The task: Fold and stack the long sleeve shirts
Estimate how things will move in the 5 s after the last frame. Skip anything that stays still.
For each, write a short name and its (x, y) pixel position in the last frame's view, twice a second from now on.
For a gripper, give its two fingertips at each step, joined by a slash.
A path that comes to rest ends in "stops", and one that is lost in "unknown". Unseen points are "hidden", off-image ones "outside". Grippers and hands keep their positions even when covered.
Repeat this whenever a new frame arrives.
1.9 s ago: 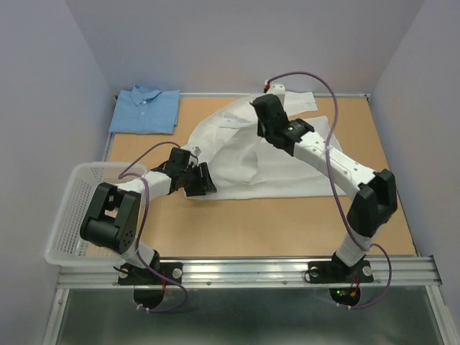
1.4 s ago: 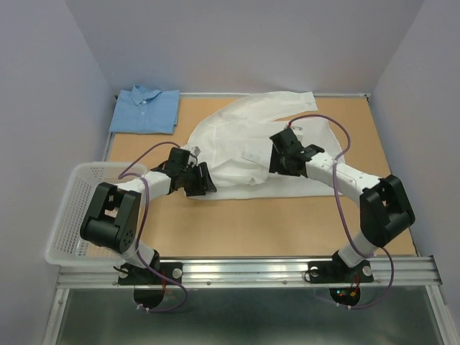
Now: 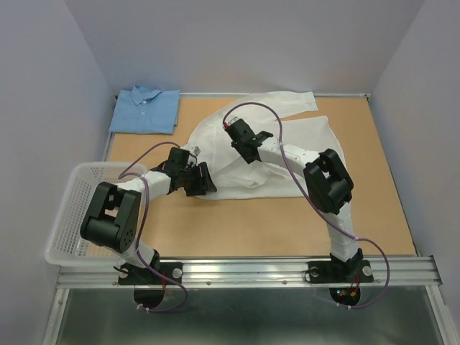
robot's left gripper: (205, 193)/(216, 190) (206, 193)/(217, 190) (206, 193)/(217, 190) (206, 193)/(217, 190) (206, 193)/(217, 190) (206, 193)/(217, 190) (204, 194)/(215, 190) (201, 196)/(211, 191) (198, 200)/(209, 196) (193, 174)/(207, 169) (192, 176)/(206, 170)
robot's right gripper: (254, 155)/(259, 150) (254, 150)/(262, 144) (238, 138)/(250, 135) (240, 148)/(250, 147) (251, 142)/(251, 142) (265, 131)/(265, 131) (267, 90)/(267, 90) (300, 110)/(300, 110) (281, 87)/(281, 87) (264, 104)/(264, 104) (268, 174)/(268, 174)

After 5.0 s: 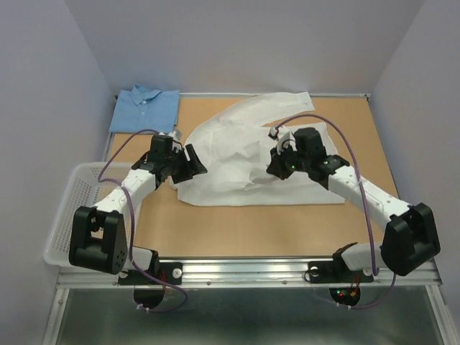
robot's left gripper: (192, 176)/(206, 170) (192, 182)/(206, 176) (193, 187)/(207, 181) (194, 189)/(207, 183) (194, 191)/(207, 185) stops
robot's right gripper: (267, 170)/(267, 170) (284, 181)/(297, 178) (295, 199)/(303, 209) (283, 199)/(287, 210) (282, 200)/(286, 210) (285, 204)/(285, 204) (291, 190)/(291, 190) (294, 196)/(294, 196) (298, 187)/(303, 195) (300, 185)/(304, 193) (307, 177)/(311, 187)

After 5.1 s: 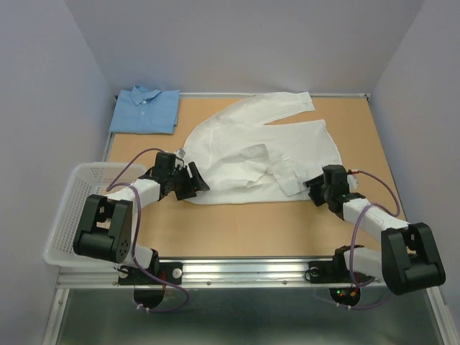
robot's right gripper: (306, 182)/(310, 192) (307, 183)/(311, 191) (308, 181)/(311, 188) (308, 181)/(311, 187) (316, 180)/(316, 180) (316, 175)/(317, 176) (317, 175)/(322, 181) (309, 170)/(314, 176) (311, 175)/(311, 175) (327, 158)/(327, 158) (336, 149)/(336, 149)

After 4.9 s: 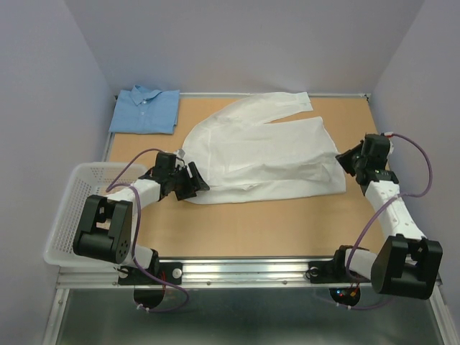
robot's left gripper: (195, 194)/(208, 188) (205, 177)/(218, 172) (229, 183)/(242, 184) (241, 182)/(253, 183) (239, 181)/(252, 180) (217, 164)/(231, 156) (218, 170)/(230, 156) (218, 170)/(225, 156) (213, 165)/(216, 155) (206, 160)/(206, 160) (207, 163)/(207, 160)
robot's right gripper: (338, 156)/(338, 156) (323, 120)/(323, 120) (302, 90)/(302, 90) (281, 96)/(281, 96) (274, 95)/(274, 95) (272, 86)/(272, 86) (269, 87)/(269, 87) (268, 87)/(268, 87) (270, 86)/(270, 86) (273, 116)/(273, 116) (302, 140)/(302, 140)

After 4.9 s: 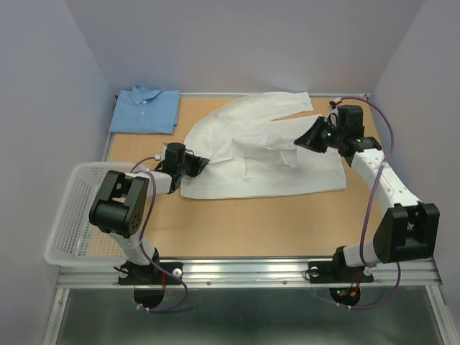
robot's left gripper: (207, 161)/(207, 160) (204, 169)/(208, 158) (202, 172)/(208, 159) (201, 175)/(207, 161) (201, 175)/(207, 162) (201, 175)/(208, 162) (195, 161)/(207, 147) (208, 188)/(223, 180) (203, 191)/(217, 182) (250, 156)/(263, 150) (248, 170)/(259, 163)
robot's right gripper: (294, 141)/(294, 141) (309, 141)/(309, 141) (327, 155)/(327, 155) (336, 172)/(336, 172) (334, 167)/(334, 167) (333, 165)/(333, 165) (330, 153)/(341, 160) (301, 167)/(306, 176) (313, 175)/(317, 183) (289, 146)/(292, 153) (282, 153)/(285, 160)

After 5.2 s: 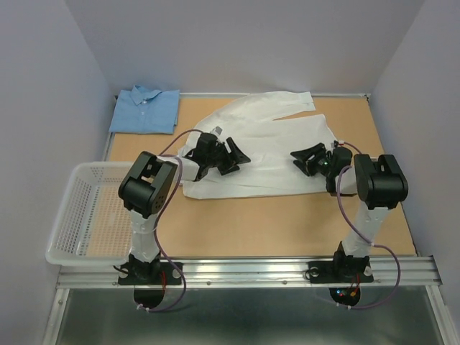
robot's left gripper: (239, 167)/(250, 160) (236, 146)/(249, 143) (239, 145)/(250, 149) (245, 153)/(255, 157) (248, 154)/(256, 157) (253, 158)/(255, 158) (250, 155)/(250, 155) (242, 149)/(256, 154) (236, 152)/(246, 153) (215, 171)/(223, 169) (205, 168)/(218, 165)
robot's right gripper: (292, 152)/(295, 159) (303, 134)/(309, 141) (322, 151)/(331, 157) (318, 160)/(327, 166) (318, 170)/(327, 175) (319, 173)/(327, 179) (321, 174)/(328, 179) (323, 176)/(330, 182) (297, 146)/(303, 152) (300, 162)/(304, 169) (309, 152)/(317, 157)

